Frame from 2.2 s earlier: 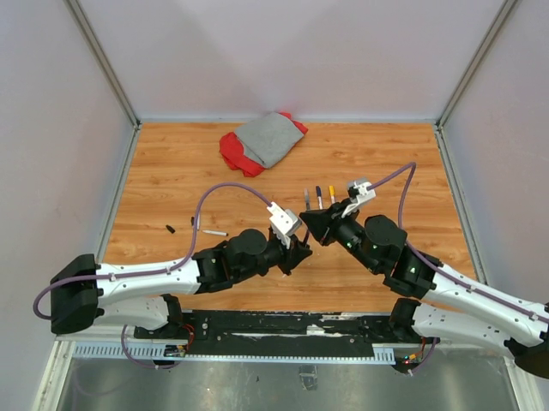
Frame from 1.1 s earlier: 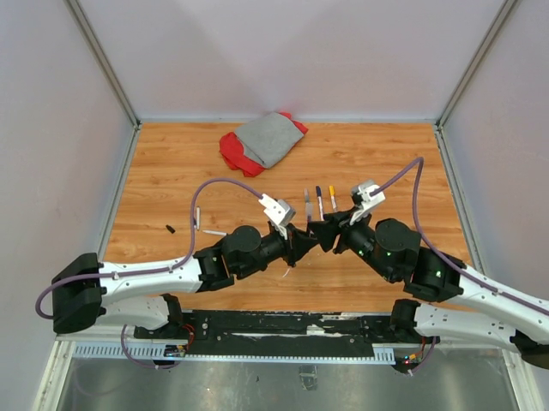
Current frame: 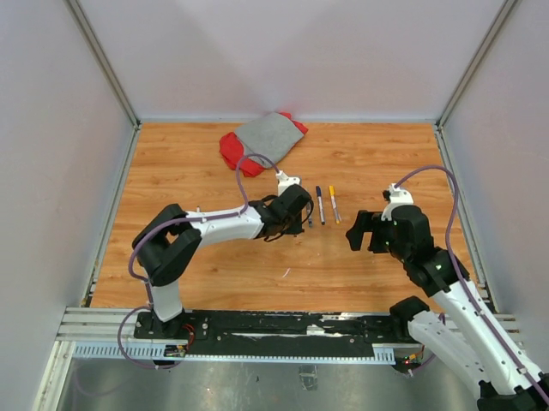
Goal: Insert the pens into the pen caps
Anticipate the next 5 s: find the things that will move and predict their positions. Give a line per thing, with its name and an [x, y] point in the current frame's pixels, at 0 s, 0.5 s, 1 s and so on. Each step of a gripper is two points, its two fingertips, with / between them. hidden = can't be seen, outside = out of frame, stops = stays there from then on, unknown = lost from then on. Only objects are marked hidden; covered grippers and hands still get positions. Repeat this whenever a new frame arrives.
robot's left gripper: [297, 227]/[299, 227] [293, 220]/[295, 220] [289, 221]/[297, 220] [290, 220]/[294, 219] [293, 216]/[295, 215] [291, 214]/[293, 214] [287, 214]/[296, 211] [268, 206]/[281, 204] [215, 208]/[226, 203] [164, 223]/[174, 215] [164, 232]/[172, 226]
robot's right gripper: [348, 233]/[378, 232] [345, 242]/[373, 242] [344, 242]/[371, 242] [344, 241]/[371, 242] [344, 242]/[371, 242] [344, 243]/[371, 243] [343, 243]/[371, 243] [344, 243]/[371, 244] [343, 245]/[371, 245] [340, 248]/[366, 246] [338, 250]/[364, 248]

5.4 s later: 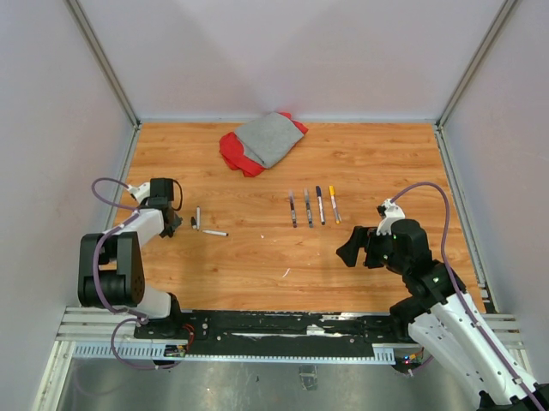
white pen: [198, 218] [198, 218] hidden [198, 218] [198, 218] [198, 218] [200, 216] [204, 214] [208, 212] [244, 211] [275, 215]
robot's left gripper: [166, 231]/[171, 227] [181, 225]/[183, 223] [258, 240]/[261, 240] [255, 246]/[264, 246] [215, 209]/[222, 207] [193, 213]/[201, 210] [194, 212]/[202, 210] [198, 210]/[201, 209] [201, 208]/[203, 207] [238, 190]/[240, 190] [288, 207]/[289, 208]
robot's right gripper: [338, 251]/[364, 249] [338, 251]/[364, 249] [338, 251]/[364, 249] [338, 251]/[364, 249] [338, 252]/[364, 250] [338, 254]/[364, 252] [338, 255]/[363, 253] [337, 256]/[362, 254] [337, 256]/[362, 254] [335, 254]/[360, 250] [312, 251]/[330, 240]

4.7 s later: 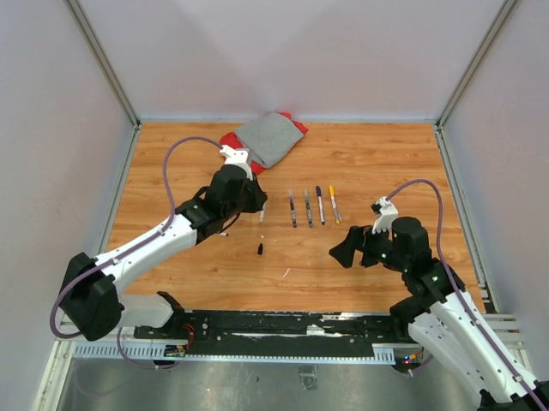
white pen: [262, 211] [284, 218] [299, 223] [300, 222] [304, 215] [298, 226] [286, 247] [287, 247] [285, 248] [268, 236] [236, 209]
robot's left gripper: [264, 196]/[265, 196] [294, 213]/[295, 213] [301, 213]/[303, 213] [302, 213]/[303, 213] [286, 208]/[301, 212] [265, 210]/[283, 217] [266, 232]/[281, 241] [271, 246]/[282, 254] [277, 251]/[282, 255] [278, 251]/[278, 251] [245, 222]/[245, 222]
robot's right gripper: [330, 251]/[353, 246] [304, 246]/[318, 237] [294, 232]/[301, 229] [294, 231]/[296, 230] [303, 224]/[304, 223] [297, 223]/[298, 221] [292, 243]/[292, 242] [293, 240]/[292, 239] [288, 242]/[288, 241] [289, 243]/[285, 234] [290, 239]/[294, 218]

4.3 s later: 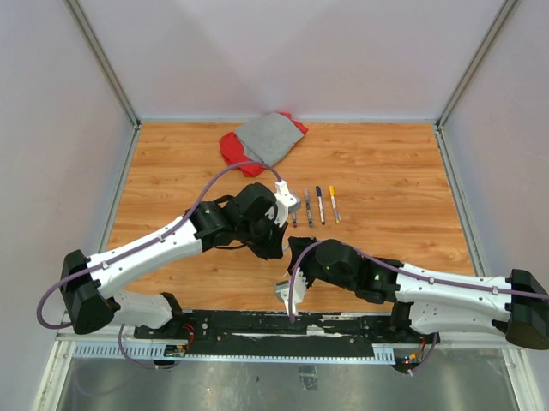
white pen: [284, 248] [251, 221] [218, 198] [180, 201] [162, 205] [158, 211] [152, 213] [148, 213] [148, 213] [144, 214] [142, 214]
robot's left gripper: [281, 254]/[281, 254] [266, 243]/[266, 243] [216, 209]/[217, 209] [183, 212]/[183, 212] [168, 215]/[168, 215] [168, 220]/[168, 220] [162, 221]/[162, 221] [159, 221]/[160, 221] [159, 222]/[159, 222] [157, 222]/[157, 222] [151, 223]/[151, 223]
robot's right gripper: [288, 242]/[287, 241] [291, 239]/[289, 225] [281, 241]/[292, 217] [231, 239]/[249, 218] [207, 239]/[224, 226] [188, 219]/[207, 209] [184, 217]/[199, 209] [188, 220]/[199, 215] [190, 223]/[199, 219] [193, 222]/[197, 221] [200, 214]/[203, 212]

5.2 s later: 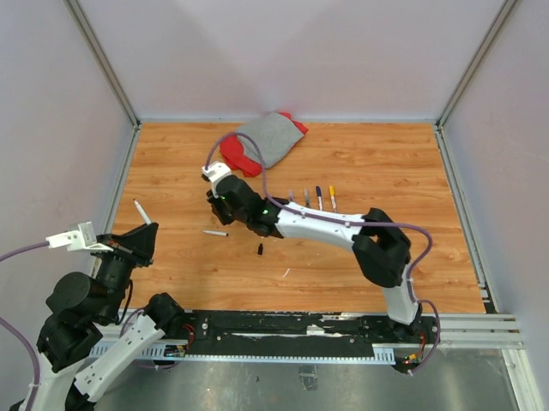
white pen: [142, 213] [163, 206] stops
robot's left gripper: [155, 221]/[155, 221] [172, 216]/[172, 216] stops
robot's right gripper: [214, 210]/[217, 208] [275, 250]/[278, 247] [294, 268]/[296, 265] [291, 275]/[293, 271] [283, 272]/[295, 254] [279, 266]/[303, 267] [278, 269]/[301, 274] [279, 269]/[301, 276] [282, 270]/[302, 276] [288, 271]/[300, 275] [287, 269]/[298, 270]

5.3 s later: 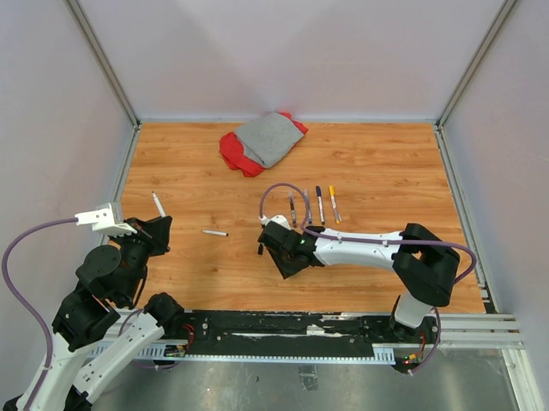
robot's right gripper: [284, 272]/[293, 266] [290, 279]/[296, 270] [289, 282]/[297, 264] [295, 257]/[311, 244] [309, 257]/[330, 259] [291, 265]/[311, 270] [287, 270]/[302, 275] [289, 273]/[301, 277] [290, 273]/[296, 275] [285, 273]/[289, 274] [279, 257]/[283, 256]

